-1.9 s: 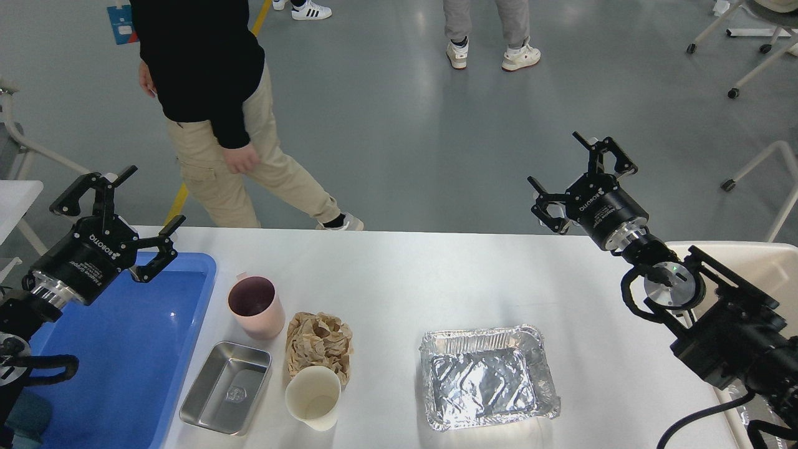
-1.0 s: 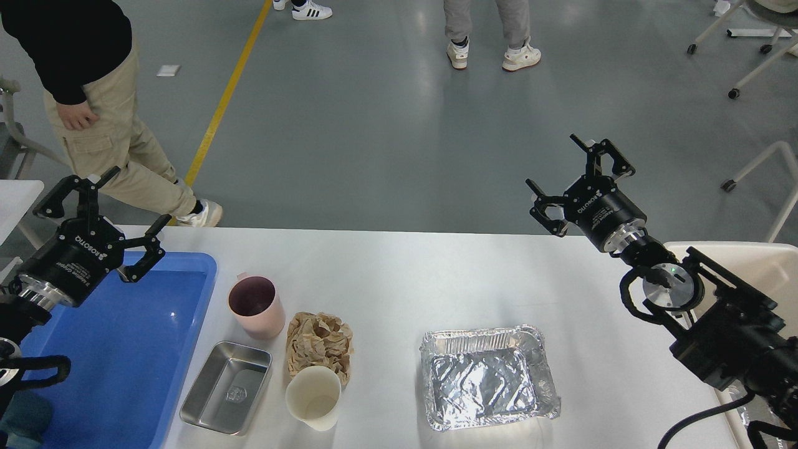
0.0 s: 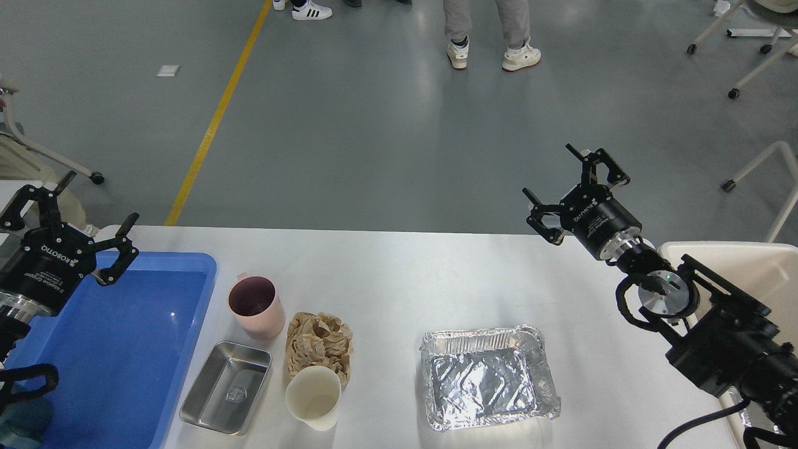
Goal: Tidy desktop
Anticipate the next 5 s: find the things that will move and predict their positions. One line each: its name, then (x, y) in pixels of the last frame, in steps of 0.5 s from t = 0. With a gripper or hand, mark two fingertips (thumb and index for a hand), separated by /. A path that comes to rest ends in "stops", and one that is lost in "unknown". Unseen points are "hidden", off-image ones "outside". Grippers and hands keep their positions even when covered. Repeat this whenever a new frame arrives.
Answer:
hand on the right: outside (9, 97)/(5, 110) outside outside outside outside outside outside outside outside (34, 212)/(41, 221)
robot's left gripper: (78, 172)/(135, 210) (45, 174)/(109, 207) (34, 175)/(103, 206) (68, 171)/(122, 209) (69, 185)/(104, 233) (39, 180)/(33, 230) (47, 181)/(4, 210) (56, 161)/(30, 197) (70, 241)/(24, 260) (182, 282)/(138, 267) (235, 288)/(195, 271)
robot's right gripper: (563, 143)/(524, 183) (559, 143)/(521, 183) (559, 145)/(520, 185) (555, 147)/(516, 186) (546, 145)/(507, 185) (542, 145)/(503, 184) (546, 140)/(506, 180) (549, 141)/(509, 181) (545, 140)/(504, 180) stops

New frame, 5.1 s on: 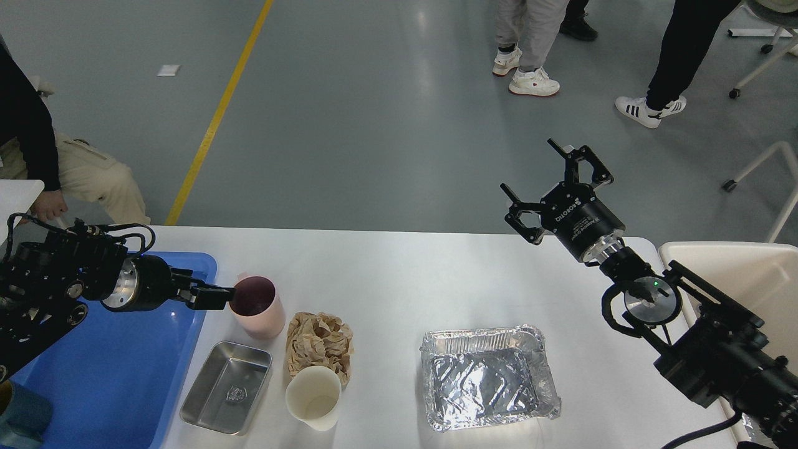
pink mug: (256, 307) (256, 307) (256, 309) (256, 311) (255, 314) (251, 320) (247, 314) (236, 309) (165, 332) (94, 354) (75, 373)
hand on the left: outside outside outside outside (36, 237)/(34, 247) (34, 237)/(32, 248) (30, 236)/(27, 248) (28, 233)/(26, 245) (48, 218)/(47, 228) (68, 202)/(69, 211) (79, 194)/(82, 202)
hand on the right: (34, 212)/(41, 221) (26, 216)/(34, 224) (29, 220)/(36, 230) (34, 226)/(42, 236) (39, 231)/(46, 241) (39, 231)/(46, 241) (40, 230)/(48, 240) (44, 227)/(52, 237) (63, 214)/(71, 224) (82, 201)/(91, 210) (93, 195)/(102, 205)
robot's left gripper: (233, 289)/(193, 272) (231, 297)/(191, 280) (242, 297)/(208, 283) (235, 302)/(206, 288) (229, 302)/(219, 297) (225, 304)/(221, 302) (224, 301)/(223, 301) (223, 282)/(222, 281) (141, 265)/(140, 264) (39, 319)/(37, 317) (51, 352)/(49, 350)

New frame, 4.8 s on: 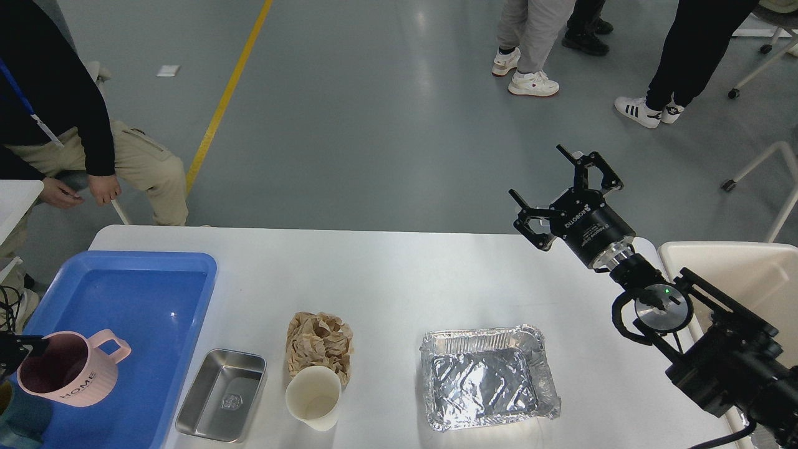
pink mug: (71, 368) (82, 382) (92, 396) (102, 409) stops
hand on the right: (92, 195)/(101, 205) (95, 196)/(102, 206) (97, 197)/(104, 207) (98, 198)/(105, 208) (99, 197)/(107, 207) (99, 198)/(106, 208) (99, 200)/(107, 211) (102, 202)/(109, 214) (100, 203)/(108, 215) (114, 165)/(117, 182) (127, 151)/(132, 169)
robot's left gripper: (48, 341)/(46, 339) (70, 371)/(68, 369) (92, 391)/(70, 371) (110, 286)/(70, 283) (92, 197)/(64, 224) (124, 207)/(116, 248) (167, 179)/(185, 221) (152, 235)/(140, 278) (83, 235)/(52, 275) (49, 231)/(8, 269) (51, 223)/(15, 262)
robot's right gripper: (553, 143)/(510, 184) (553, 143)/(511, 183) (552, 143)/(510, 183) (550, 143)/(508, 184) (550, 147)/(509, 188) (548, 146)/(508, 188) (543, 147)/(504, 189) (531, 152)/(494, 194) stops

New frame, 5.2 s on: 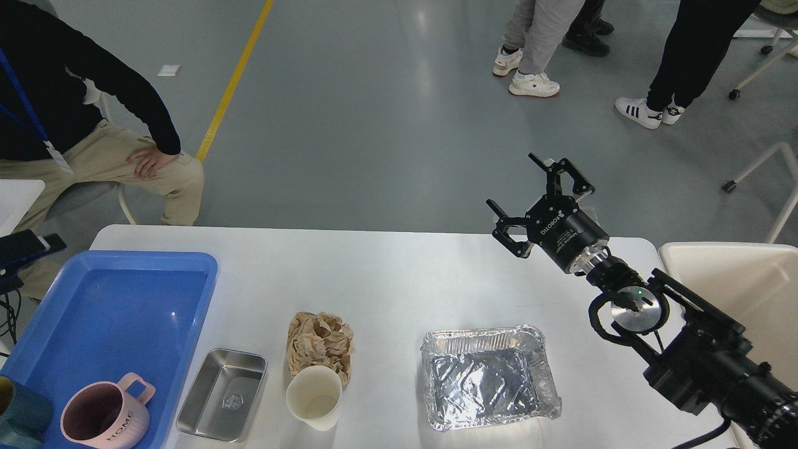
robot's left gripper: (56, 235)/(18, 272) (142, 334)/(95, 315) (195, 349)/(155, 323) (198, 366)/(153, 352) (213, 370)/(170, 357) (226, 374)/(184, 361) (235, 383)/(198, 367) (227, 381)/(192, 366) (234, 382)/(203, 368) (233, 384)/(208, 370) (224, 383)/(211, 375)

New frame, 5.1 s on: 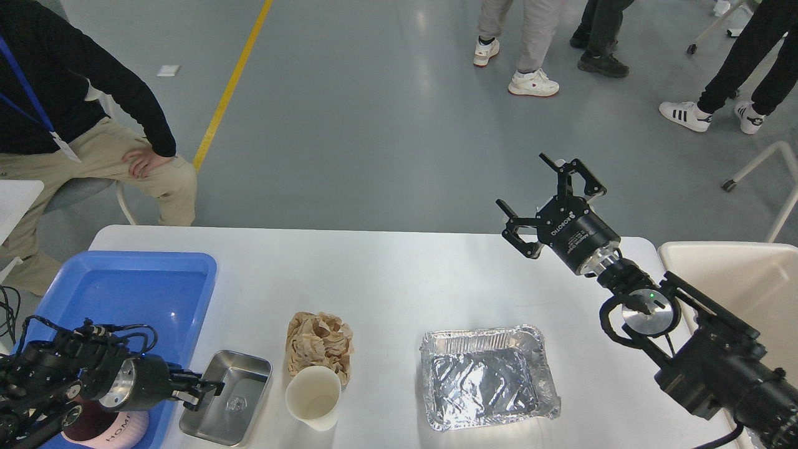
small stainless steel tray: (226, 398) (227, 405) (230, 404) (188, 358) (108, 283) (36, 281) (39, 301) (77, 314) (111, 324) (126, 326) (126, 326)
robot's left gripper: (223, 383)/(212, 377) (218, 381)/(217, 380) (222, 382)/(221, 382) (200, 351)/(199, 350) (102, 264)/(100, 263) outside (2, 290)/outside (59, 299)/(56, 299) (101, 309)/(83, 308) (130, 274)/(88, 279) (105, 153)/(96, 189)

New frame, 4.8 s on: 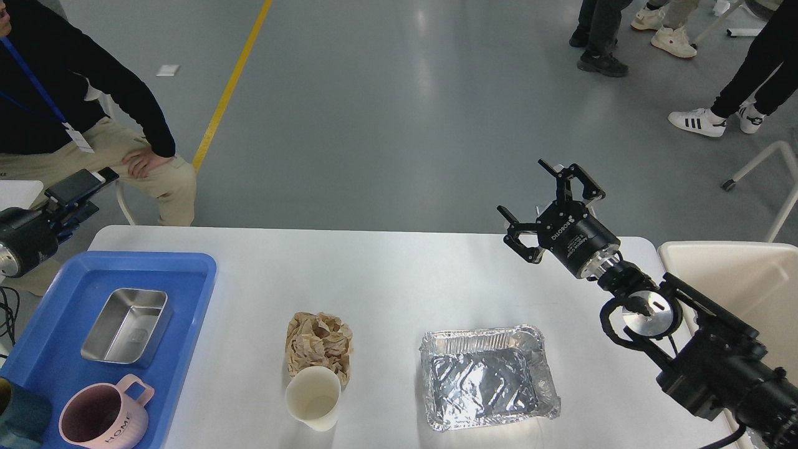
robot's left gripper: (114, 181)/(91, 210) (55, 130)/(79, 172) (19, 127)/(60, 170) (13, 129)/(82, 164) (37, 159)/(104, 187) (58, 174)/(122, 200) (84, 180)/(144, 206) (93, 176)/(152, 201) (91, 179)/(151, 205) (77, 186)/(139, 209) (77, 192)/(139, 215)
robot's right gripper: (535, 158)/(498, 200) (531, 165)/(497, 208) (536, 160)/(501, 202) (574, 148)/(537, 189) (599, 128)/(559, 169) (584, 148)/(571, 194) (632, 251)/(650, 283) (726, 296)/(758, 329) (615, 348)/(640, 344) (582, 381)/(608, 375) (573, 398)/(603, 398)

